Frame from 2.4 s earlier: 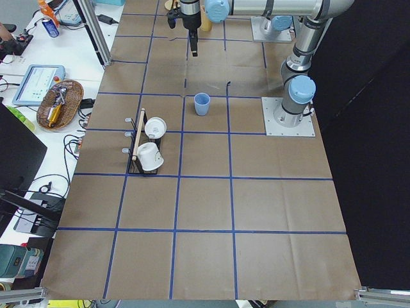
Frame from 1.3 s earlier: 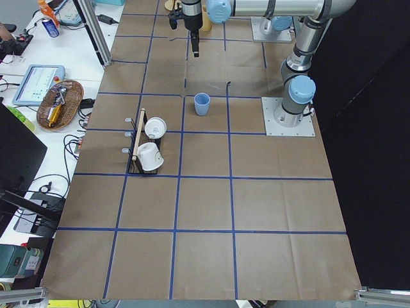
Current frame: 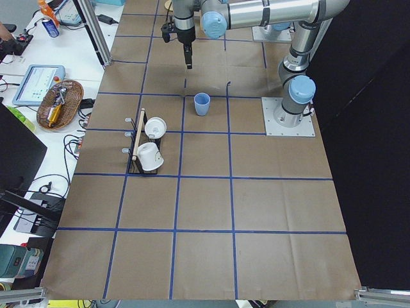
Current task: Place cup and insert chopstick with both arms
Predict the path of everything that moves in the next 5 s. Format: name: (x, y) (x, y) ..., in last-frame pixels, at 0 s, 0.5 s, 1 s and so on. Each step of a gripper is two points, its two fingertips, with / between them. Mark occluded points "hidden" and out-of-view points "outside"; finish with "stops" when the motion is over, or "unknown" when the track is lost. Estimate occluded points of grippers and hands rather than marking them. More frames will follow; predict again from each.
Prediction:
light blue cup: (202, 104) (202, 104) (202, 104) (202, 104) (202, 103) (200, 99) (191, 79) (185, 64) (184, 58) stops
robot's left gripper: (190, 70)/(190, 57) (194, 89)/(195, 76) (198, 97)/(198, 85) (204, 101)/(204, 89) (204, 99)/(204, 94) (202, 94)/(202, 94) (193, 73)/(193, 73) (184, 55)/(184, 54) (186, 50)/(186, 50) (187, 53)/(187, 53) (186, 53)/(187, 47)
robot's right gripper: (205, 1)/outside (205, 9)/(193, 5) (204, 8)/(192, 4) (205, 8)/(193, 4) (204, 9)/(193, 6) (202, 10)/(194, 7) (198, 8)/(197, 8) (194, 4)/(193, 3) outside outside outside

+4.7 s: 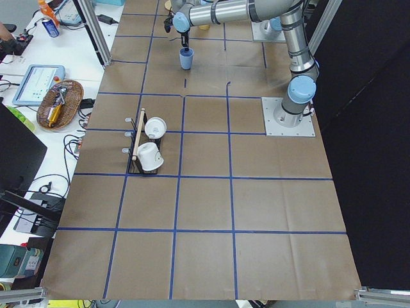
pink chopstick: hidden hidden hidden hidden hidden (185, 34) (186, 37) (187, 40) (188, 43) (188, 48) (188, 49)
robot's left gripper: (187, 53)/(187, 53) (185, 49)/(186, 41) (182, 43)/(183, 32) (183, 50)/(184, 38) (192, 50)/(192, 38) stops
robot's right gripper: outside outside outside outside outside (183, 15)/(181, 14) (184, 18)/(182, 18) (186, 23)/(185, 22) (190, 23)/(181, 20) (188, 14)/(174, 8) outside

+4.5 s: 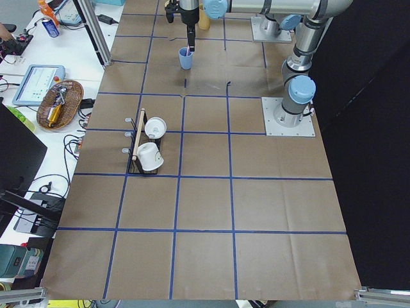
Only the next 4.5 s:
robot's left gripper: (192, 51)/(192, 39) (194, 51)/(194, 39) (194, 51)/(194, 39) (194, 51)/(194, 39) (196, 51)/(195, 39) (199, 53)/(199, 41) (204, 59)/(204, 48) (203, 58)/(203, 48) (203, 57)/(203, 47) (196, 54)/(195, 42)
robot's right gripper: (187, 13)/(174, 7) outside outside outside outside stops

